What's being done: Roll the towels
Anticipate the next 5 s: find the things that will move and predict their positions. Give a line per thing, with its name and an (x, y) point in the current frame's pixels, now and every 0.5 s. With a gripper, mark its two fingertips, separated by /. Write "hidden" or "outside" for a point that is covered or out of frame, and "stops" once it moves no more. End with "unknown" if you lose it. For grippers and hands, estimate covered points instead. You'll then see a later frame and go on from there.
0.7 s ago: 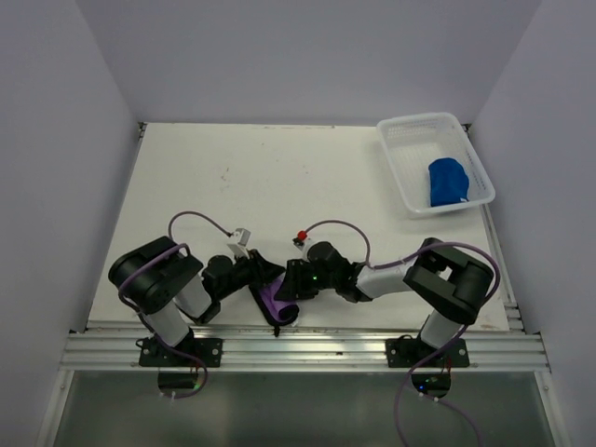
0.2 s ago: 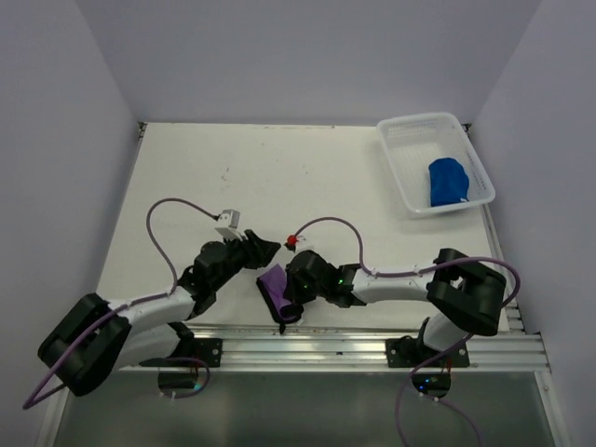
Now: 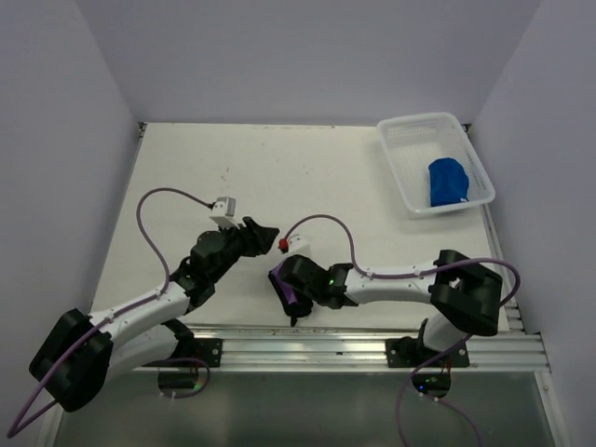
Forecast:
rolled purple towel: (291, 290) (291, 290) (292, 291) (292, 292) (297, 294) (298, 295) (292, 294) (299, 286) (327, 231) (376, 163) (408, 155)
robot's left gripper: (262, 229)/(277, 230) (279, 256)/(290, 255) (282, 266)/(291, 265) (288, 273)/(294, 272) (290, 271)/(295, 271) (288, 271)/(293, 271) (284, 271)/(289, 270) (265, 255)/(283, 254) (234, 223)/(257, 219) (225, 214)/(251, 212) (228, 219)/(255, 217)
robot's right gripper: (296, 288)/(297, 288) (295, 295)/(296, 294) (295, 292)/(296, 291) (297, 294)/(300, 290) (300, 297)/(319, 284) (294, 295)/(315, 288) (286, 298)/(297, 295) (295, 295)/(297, 294) (323, 239)/(325, 239) (386, 135)/(388, 135) (426, 153)/(428, 152)

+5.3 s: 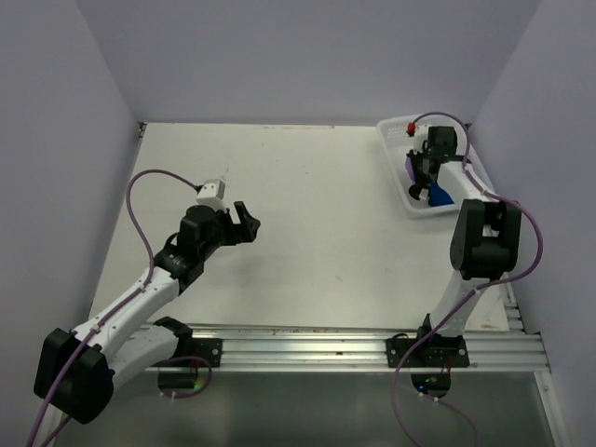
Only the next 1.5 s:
robot's left gripper: (232, 224)/(258, 223) (233, 225)/(259, 224) (234, 226)/(261, 225) (208, 200)/(240, 197)
robot's right gripper: (419, 179)/(420, 178) (413, 193)/(421, 191) (415, 177)/(438, 173) (410, 160)/(443, 166)

